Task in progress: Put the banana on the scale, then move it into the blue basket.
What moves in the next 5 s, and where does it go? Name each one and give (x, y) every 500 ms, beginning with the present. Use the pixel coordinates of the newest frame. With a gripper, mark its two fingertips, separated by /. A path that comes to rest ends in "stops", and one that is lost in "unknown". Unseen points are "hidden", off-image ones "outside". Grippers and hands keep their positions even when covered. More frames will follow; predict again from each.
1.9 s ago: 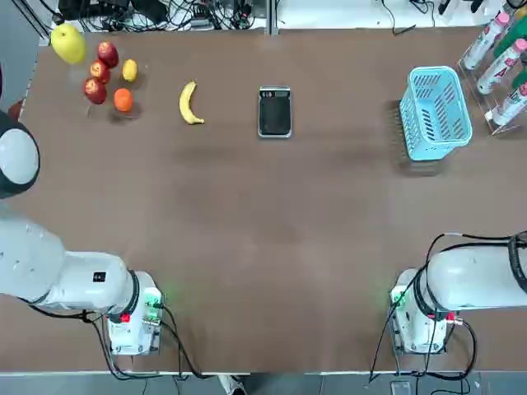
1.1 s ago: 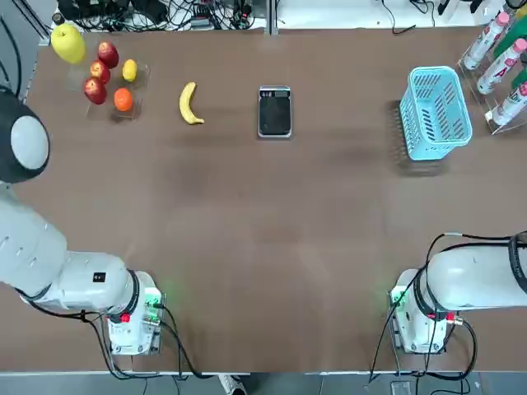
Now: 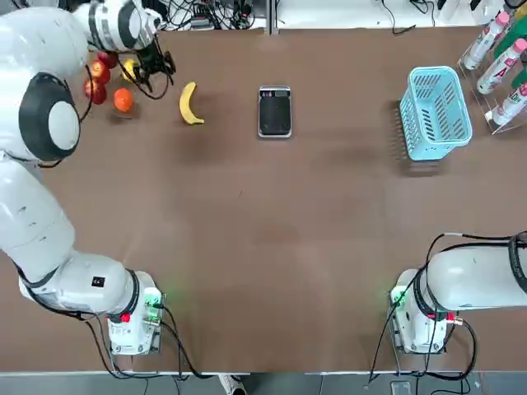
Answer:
yellow banana: (189, 104) (189, 104) (189, 104) (187, 95) (184, 87) (217, 94) (250, 101) (276, 107) (276, 110) stops
left gripper: (151, 91)/(173, 82) (167, 109)/(188, 101) (175, 114)/(192, 109) (175, 102)/(189, 98) (176, 91)/(186, 88) (209, 99)/(219, 96) (241, 106)/(251, 103) (267, 113)/(277, 110) (265, 115)/(278, 110) (260, 113)/(283, 104) outside
right gripper: (439, 9)/(472, 10) (436, 7)/(470, 7) (435, 7)/(469, 9) (434, 9)/(467, 11) (433, 11)/(466, 12) (433, 11)/(466, 13) (433, 12)/(465, 14) (432, 12)/(465, 14) (432, 12)/(465, 14) (421, 16)/(454, 18) (367, 35)/(395, 37)

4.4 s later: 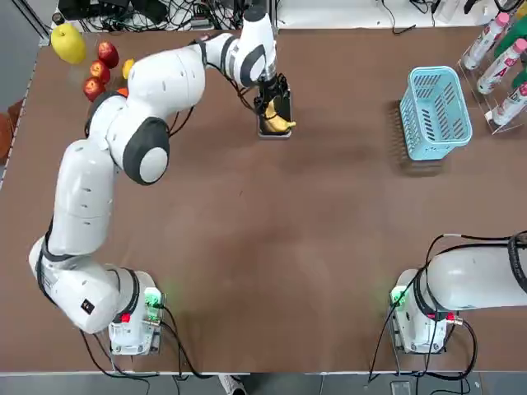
yellow banana: (276, 112) (276, 112) (276, 112) (276, 112) (276, 112) hidden hidden hidden (291, 82) (325, 63) (401, 53)
right gripper: (432, 12)/(465, 14) (378, 31)/(407, 33) (323, 50)/(349, 52) (274, 71)/(297, 73) (259, 95)/(282, 96) (259, 104)/(280, 105) (260, 105)/(278, 106) (264, 106)/(275, 107) (277, 86)/(287, 87) (315, 58)/(325, 60) (390, 48)/(401, 47)

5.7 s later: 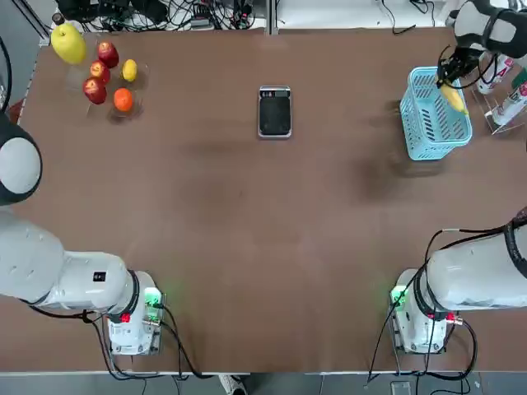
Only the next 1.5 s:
yellow banana: (451, 95) (425, 119) stops
right gripper: (439, 86)/(450, 82) (432, 86)/(450, 85) (429, 63)/(455, 63) (430, 23)/(459, 23)

